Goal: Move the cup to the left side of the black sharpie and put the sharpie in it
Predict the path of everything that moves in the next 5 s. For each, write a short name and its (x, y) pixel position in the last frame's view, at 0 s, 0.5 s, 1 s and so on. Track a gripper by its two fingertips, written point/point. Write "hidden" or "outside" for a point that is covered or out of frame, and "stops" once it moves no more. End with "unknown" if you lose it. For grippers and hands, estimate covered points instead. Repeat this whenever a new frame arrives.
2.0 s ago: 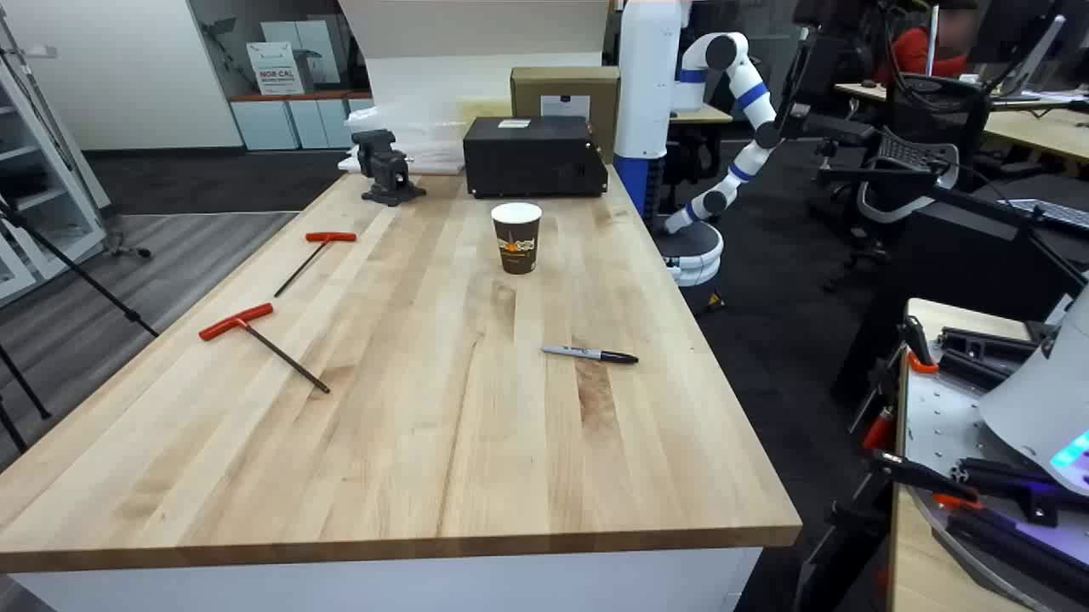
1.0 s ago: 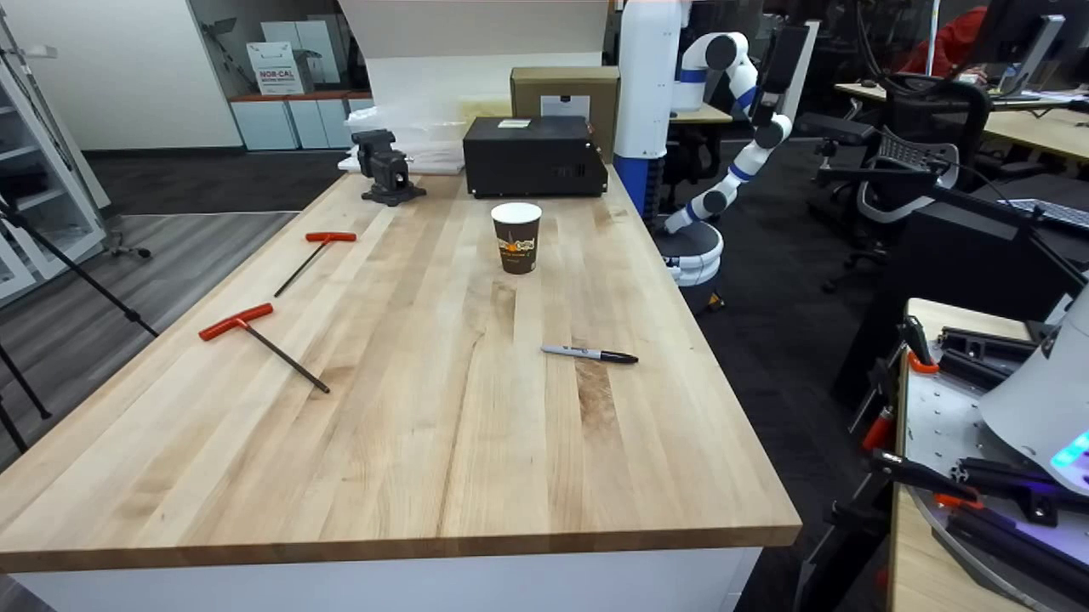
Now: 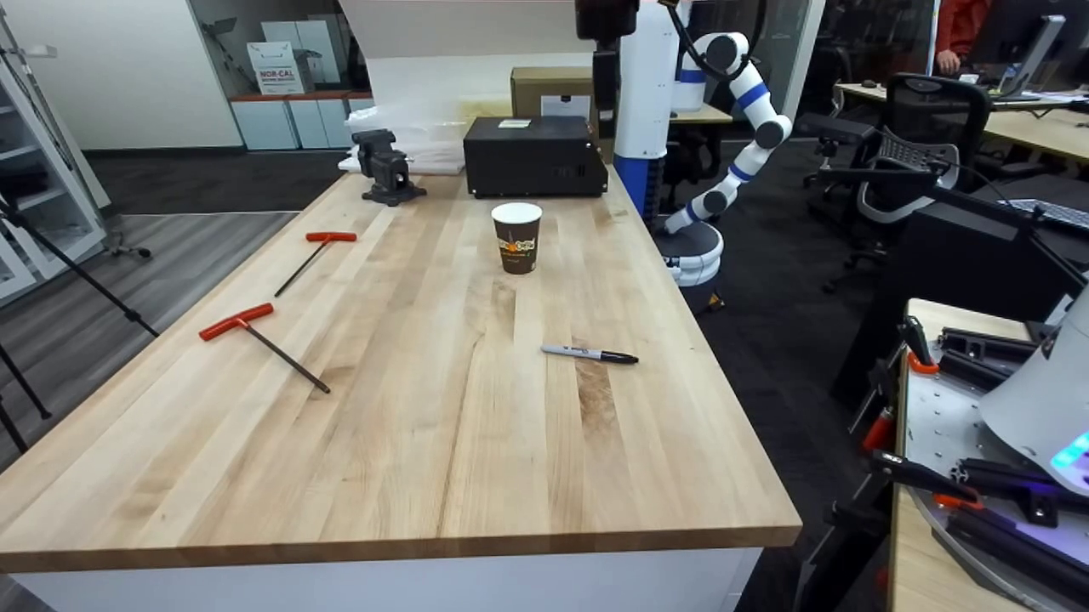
brown paper coffee cup: (517, 236) (517, 236) (517, 236) (517, 236) (517, 236) (517, 236) (517, 236) (515, 235) (506, 233) (486, 235) (465, 241)
gripper: (610, 120)/(609, 137) (572, 152)/(565, 168) (558, 159)/(545, 175) (542, 155)/(521, 172) (544, 189)/(522, 208) (547, 202)/(524, 222) (540, 205)/(523, 219) (530, 210)/(525, 214) (519, 205)/(518, 206) (496, 207)/(495, 207) (475, 209)/(474, 209)

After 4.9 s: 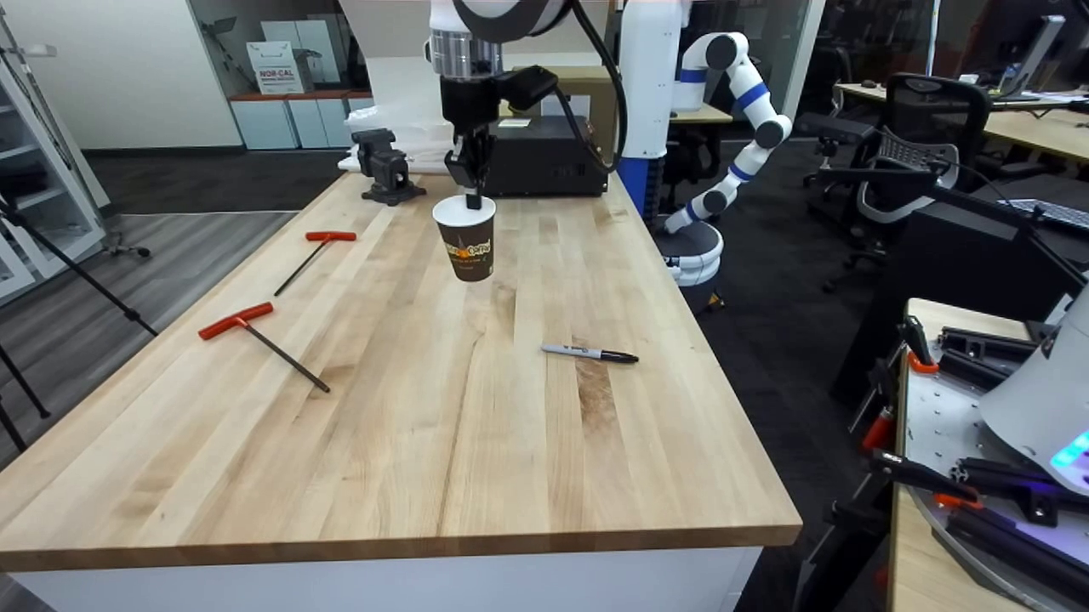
brown paper coffee cup: (466, 236) (458, 273) (459, 314) (461, 346) (465, 359) stops
gripper: (477, 207)/(476, 207) (465, 241)/(464, 242) (464, 279)/(464, 280) (463, 305)/(463, 306) (468, 316)/(467, 319) (468, 295)/(464, 314) (500, 227)/(498, 254) (547, 242)/(550, 271) (572, 272)/(576, 302) (579, 306)/(582, 341) (578, 314)/(581, 346)

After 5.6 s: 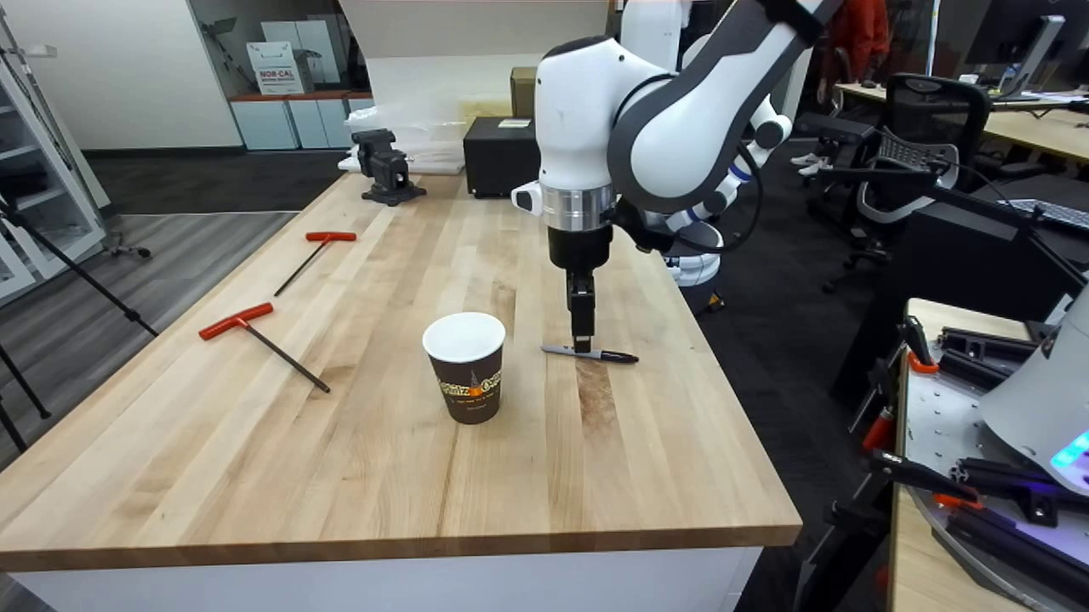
black sharpie marker: (590, 354) (590, 354) (590, 351) (592, 346) (596, 340) (594, 307) (586, 277) (577, 248) (567, 248) (546, 278) (514, 286)
gripper: (578, 312)/(582, 349) (581, 324)/(586, 361) (580, 341)/(582, 360) (578, 347)/(579, 353) (584, 340)/(586, 345) (583, 309)/(585, 314) (576, 281)/(578, 287) (565, 250)/(568, 256) (553, 248)/(557, 254) (533, 280)/(537, 286) (501, 289)/(505, 296)

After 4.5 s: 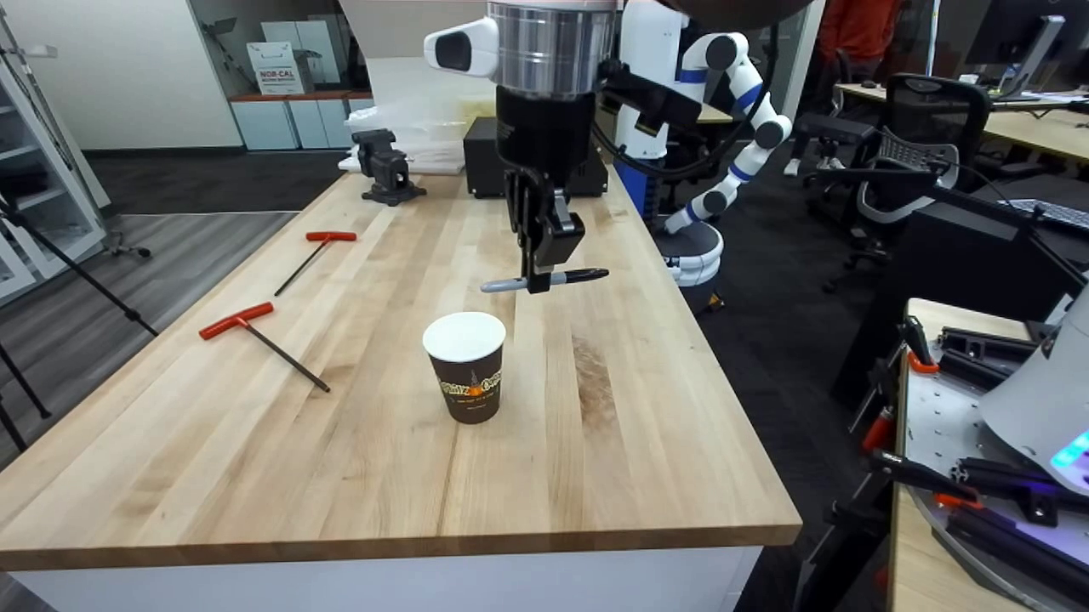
black sharpie marker: (544, 280) (511, 287) (492, 287) (480, 284) (471, 287) (468, 305) (459, 324) (443, 338) (427, 352) (420, 346) (441, 352)
gripper: (531, 281)/(535, 288) (498, 289)/(502, 296) (474, 293)/(477, 299) (459, 286)/(462, 292) (459, 285)/(461, 291) (456, 305)/(459, 311) (447, 327)/(450, 334) (430, 339)/(432, 346) (419, 354)/(421, 361) (406, 348)/(408, 355) (388, 301)/(393, 329)

